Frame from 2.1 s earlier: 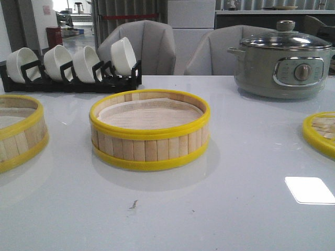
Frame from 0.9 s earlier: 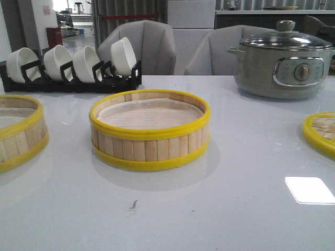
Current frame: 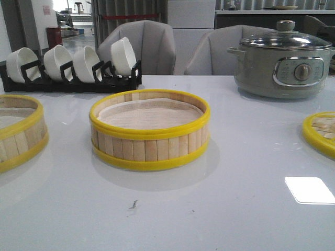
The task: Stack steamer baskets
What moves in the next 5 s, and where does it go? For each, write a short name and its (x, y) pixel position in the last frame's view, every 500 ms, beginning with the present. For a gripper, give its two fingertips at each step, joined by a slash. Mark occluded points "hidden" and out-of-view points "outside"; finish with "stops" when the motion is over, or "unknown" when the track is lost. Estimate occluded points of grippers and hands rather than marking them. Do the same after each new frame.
robot's left gripper: outside outside outside outside outside outside outside outside outside outside outside/(2, 75)

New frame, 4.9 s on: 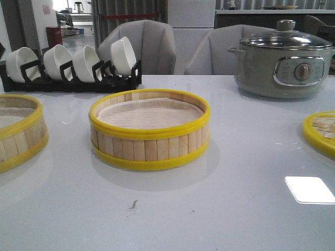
yellow-rimmed bamboo steamer basket: (19, 133) (19, 133) (19, 133) (19, 133) (26, 127) (58, 95) (100, 74) (123, 83) (144, 91) (145, 97) (146, 98)
robot's left gripper: outside (13, 104)/(42, 105) (36, 125)/(61, 127) (40, 138)/(60, 140) (45, 135)/(53, 136) (91, 83)/(98, 84) (157, 72)/(164, 73) (194, 80)/(203, 82) (202, 96)/(210, 98) (202, 105)/(210, 107) (203, 107)/(211, 109)

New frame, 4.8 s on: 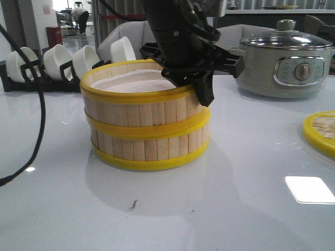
robot's left gripper: (203, 107)/(210, 109) (203, 107)/(211, 109) (199, 86)/(220, 91) (192, 35)/(198, 36) outside outside outside outside outside outside outside

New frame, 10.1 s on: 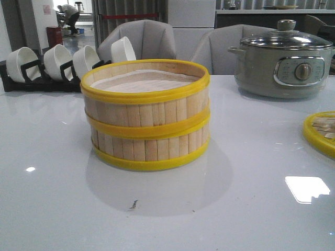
yellow-rimmed woven steamer lid: (321, 133) (321, 133) (321, 133) (321, 133) (321, 133) (321, 133) (321, 133) (321, 133) (320, 133) (312, 100) (271, 55)
robot's right gripper: outside outside outside outside outside outside outside outside outside outside (291, 10)/(306, 10)

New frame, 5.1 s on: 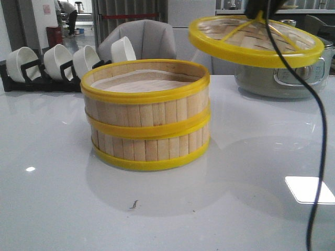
yellow-rimmed woven steamer lid: (256, 41) (182, 40) (159, 50) (147, 60) (144, 64) (145, 66) (146, 69) (146, 71) stops
robot's right gripper: outside outside (155, 4)/(168, 4) (149, 22)/(162, 22) (148, 21)/(160, 21) (147, 27)/(159, 27) (147, 26)/(159, 27) (146, 32)/(159, 32) (146, 31)/(158, 31) (140, 29)/(160, 30) outside

